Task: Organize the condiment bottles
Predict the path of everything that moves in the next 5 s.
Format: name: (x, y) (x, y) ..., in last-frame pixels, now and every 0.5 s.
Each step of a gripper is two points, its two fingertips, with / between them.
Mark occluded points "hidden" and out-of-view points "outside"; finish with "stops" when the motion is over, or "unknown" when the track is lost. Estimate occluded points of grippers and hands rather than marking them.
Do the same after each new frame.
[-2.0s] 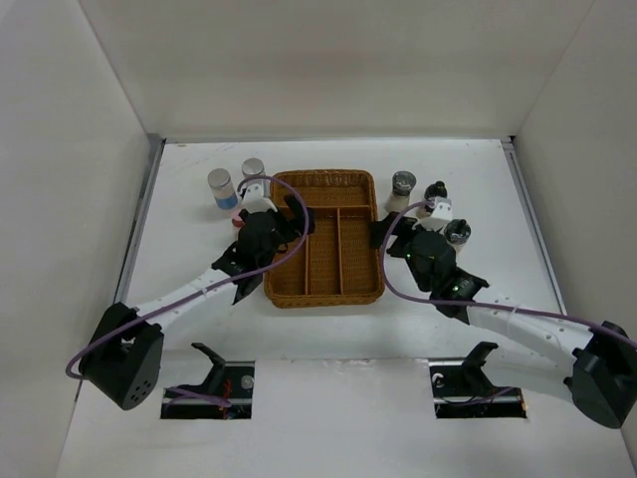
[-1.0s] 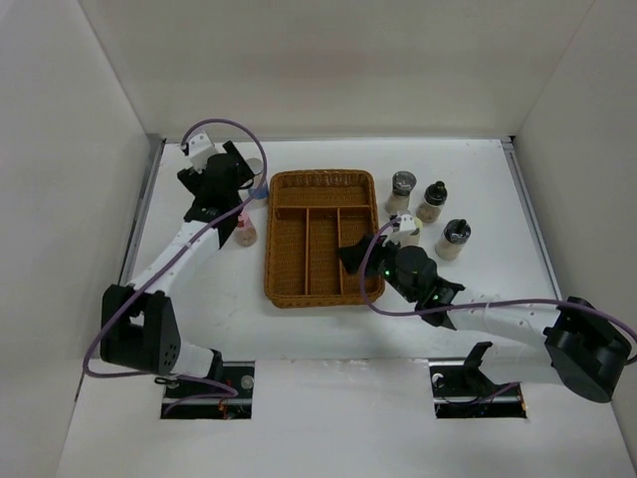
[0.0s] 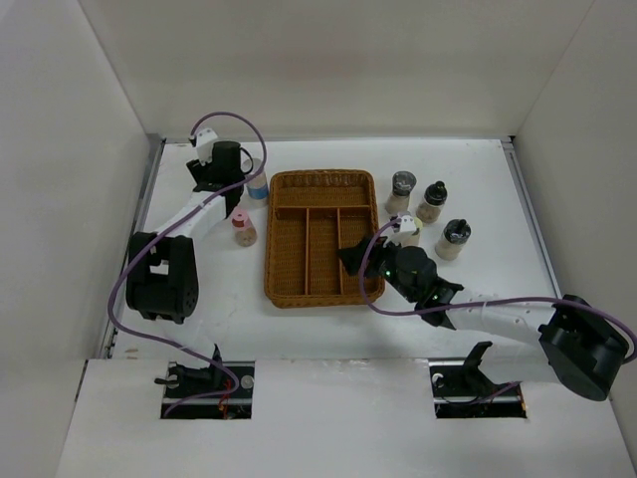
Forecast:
blue-label silver-lid jar: hidden hidden (274, 171) (295, 181) hidden hidden (293, 183) stops
blue-label silver-lid jar: (256, 180) (256, 180) hidden (256, 180) (256, 180) hidden hidden (256, 180) (256, 180) (259, 168) (288, 153)
robot's left gripper: (210, 181)/(226, 173) (199, 173)/(217, 163) (260, 139)/(281, 133) (288, 155)/(307, 152) (283, 165)/(301, 162) (275, 173)/(304, 166) (241, 149)/(270, 137) (242, 172)/(268, 162) (243, 169)/(262, 162) (235, 165)/(253, 158) (286, 117)/(307, 112)

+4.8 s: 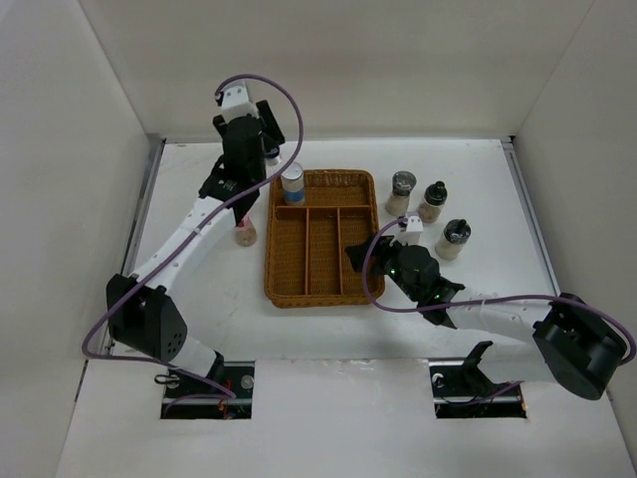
blue-label silver-lid jar: (265, 146) (328, 165) (322, 178) (320, 183) stops
robot's left gripper: (250, 126)/(271, 119) (321, 144)/(341, 143) (317, 157)/(336, 155) (315, 167)/(336, 165) (313, 154)/(343, 152) (249, 194)/(269, 188) (232, 223)/(252, 215) (236, 218)/(250, 212) (278, 203)/(293, 200) (286, 218)/(302, 215) (275, 219)/(303, 213)
robot's right gripper: (347, 247)/(369, 246) (348, 245)/(370, 244) (348, 245)/(370, 244) (348, 245)/(370, 244) (348, 245)/(370, 244) (348, 245)/(370, 244) (348, 246)/(370, 245) (347, 247)/(370, 246) (347, 247)/(370, 246) (348, 246)/(370, 244) (359, 244)/(364, 243)

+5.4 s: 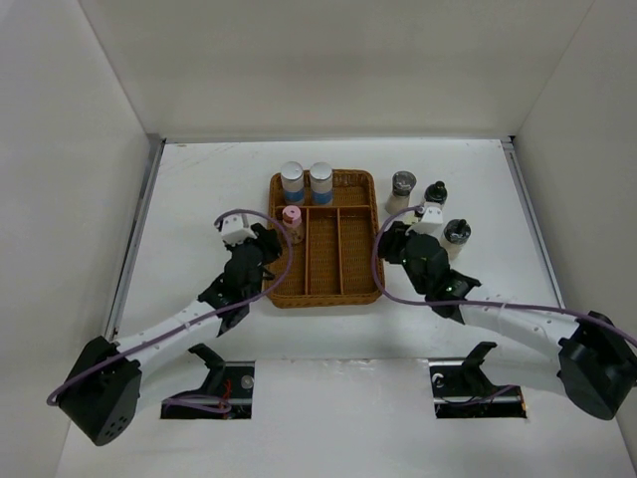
yellow-cap bottle: hidden (408, 236) (404, 232) (376, 214) (324, 221) (321, 226) stops
grey-top grinder: (400, 193) (400, 193) (400, 193) (400, 193) (400, 193) (400, 193) (400, 193) (400, 193) (400, 193) (394, 192) (373, 196)
robot's left gripper: (263, 233)/(273, 229) (237, 253)/(246, 245) (238, 251)/(247, 243) (238, 251)/(248, 241) (237, 252)/(247, 243) (238, 252)/(248, 243) (239, 253)/(251, 242) (241, 254)/(254, 243) stops
robot's right gripper: (378, 233)/(392, 234) (405, 215)/(434, 220) (407, 218)/(425, 221) (365, 195)/(384, 196) (318, 208)/(336, 205) (310, 215)/(336, 209) (376, 198)/(383, 199) (400, 177)/(432, 184) (389, 176)/(419, 180) (390, 177)/(414, 179) (352, 179)/(377, 178)

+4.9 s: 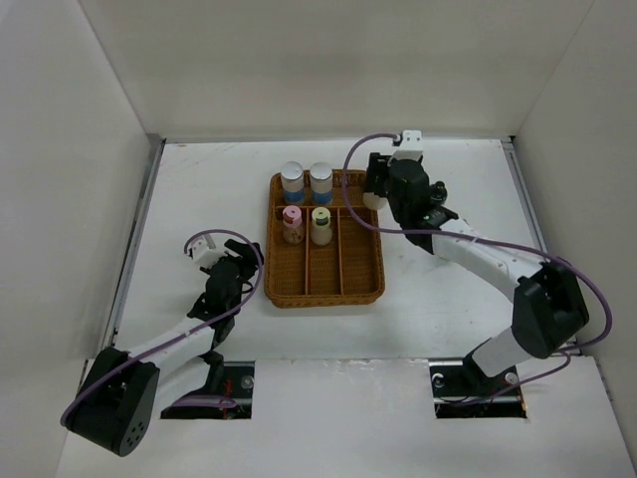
grey-top grinder: (379, 188) (357, 213) stops
black-cap bottle of white powder: hidden (452, 240) (452, 240) (452, 240) hidden hidden hidden hidden hidden (322, 264) (322, 264)
robot's right gripper: (369, 169)/(394, 169) (347, 200)/(371, 197) (347, 208)/(379, 206) (446, 201)/(479, 219) (449, 220)/(479, 237) (436, 225)/(461, 235) (350, 218)/(377, 216) (308, 243)/(333, 234) (310, 260)/(334, 251) (314, 246)/(346, 238) (417, 197)/(447, 208)

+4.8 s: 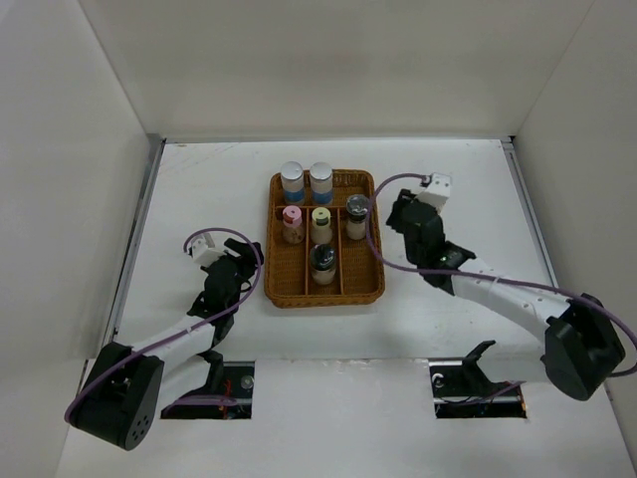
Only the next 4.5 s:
black-cap bottle of tan spice: hidden hidden hidden (400, 198) (324, 217) hidden hidden hidden (288, 268) (288, 268)
robot's left gripper: (244, 255)/(256, 244) (245, 256)/(258, 245) (245, 256)/(258, 245) (244, 255)/(256, 243) (232, 253)/(243, 241) (230, 252)/(241, 239) (230, 252)/(241, 239) (230, 256)/(242, 242) (233, 246)/(248, 231) (234, 241)/(248, 225)
robot's right gripper: (394, 203)/(410, 206) (421, 196)/(452, 206) (425, 188)/(448, 196) (405, 170)/(430, 175) (303, 213)/(327, 203) (275, 249)/(296, 234) (271, 266)/(293, 248) (272, 238)/(303, 216) (382, 214)/(415, 219) (387, 217)/(417, 227)

